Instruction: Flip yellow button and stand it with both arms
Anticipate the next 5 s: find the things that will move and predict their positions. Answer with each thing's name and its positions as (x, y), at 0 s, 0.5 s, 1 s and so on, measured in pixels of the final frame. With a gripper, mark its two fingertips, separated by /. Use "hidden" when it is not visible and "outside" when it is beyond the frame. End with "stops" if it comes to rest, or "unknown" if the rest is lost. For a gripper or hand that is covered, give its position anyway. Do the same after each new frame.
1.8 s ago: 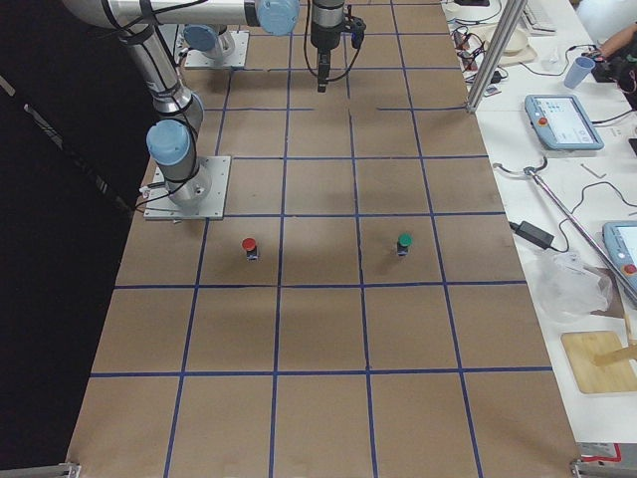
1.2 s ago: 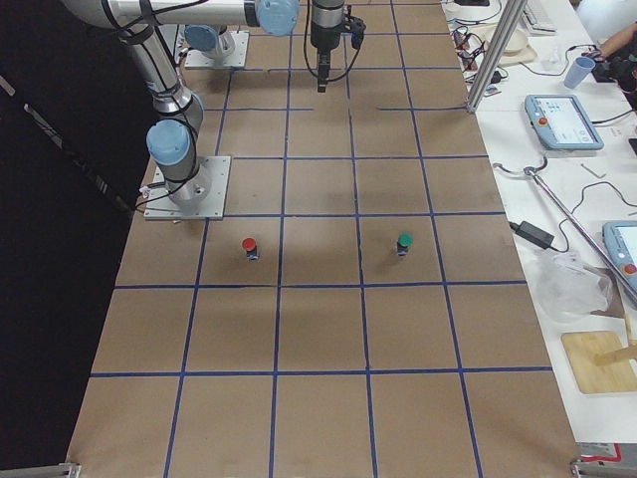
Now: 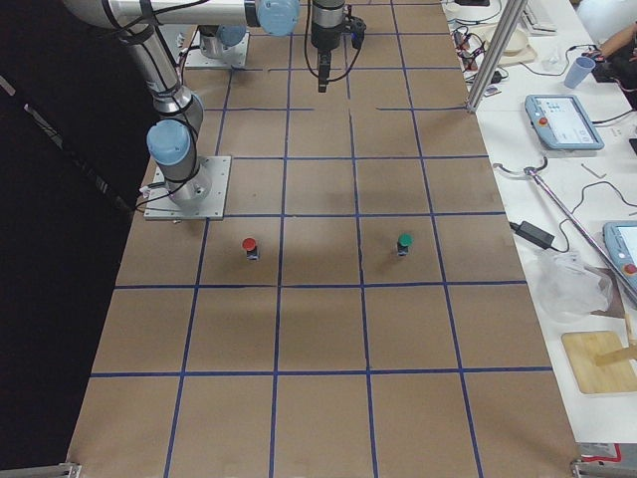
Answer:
robot's left gripper: outside outside outside/(318, 6) (318, 0)/(318, 9) (317, 3)/(317, 9) outside/(320, 4) outside/(326, 2) outside outside outside outside
robot's right gripper: (322, 72)/(322, 92) (324, 71)/(323, 91) (323, 72)/(323, 92) (323, 72)/(322, 92) (322, 72)/(322, 92) (321, 76)/(320, 96) (322, 77)/(320, 97) (321, 74)/(315, 94) (322, 47)/(304, 69) (335, 25)/(309, 42) (357, 2)/(325, 11)

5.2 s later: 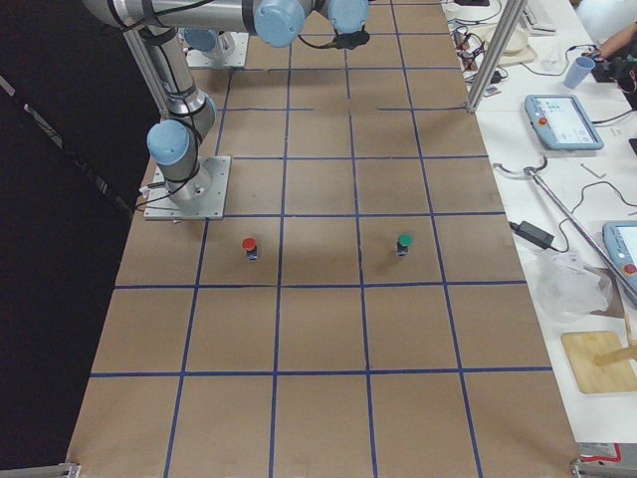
yellow push button: hidden hidden hidden hidden hidden hidden hidden hidden (323, 43) (324, 99) (325, 152)
robot's right gripper: outside/(329, 0) outside outside outside outside outside outside outside (350, 38)/(337, 44) (333, 95)/(325, 105) (337, 140)/(335, 152)

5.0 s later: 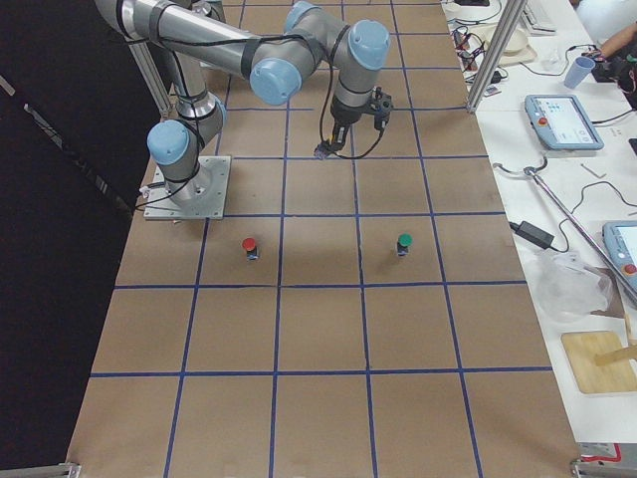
yellow push button: (324, 149) (330, 178) (333, 201) (332, 214) (331, 227) (326, 235) (323, 239) (321, 242) stops
robot's right gripper: (336, 137)/(334, 149) (341, 163)/(345, 175) (332, 192)/(341, 202) (330, 206)/(342, 211) (323, 217)/(336, 220) (319, 226)/(332, 229) (316, 228)/(329, 231) (314, 232)/(327, 235) (313, 235)/(326, 237) (307, 233)/(332, 238) (308, 217)/(333, 229)

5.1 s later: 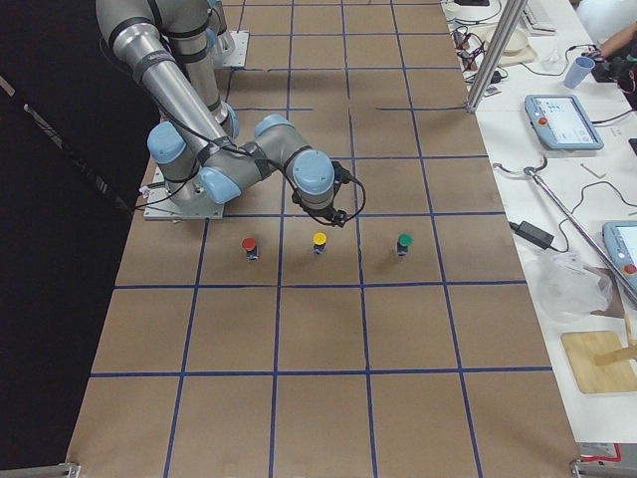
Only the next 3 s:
robot's right gripper: (308, 210)/(334, 224) (321, 165)/(335, 190) (333, 122)/(330, 146) (332, 78)/(323, 99) (323, 62)/(314, 81) (321, 57)/(312, 76) (321, 57)/(312, 76)

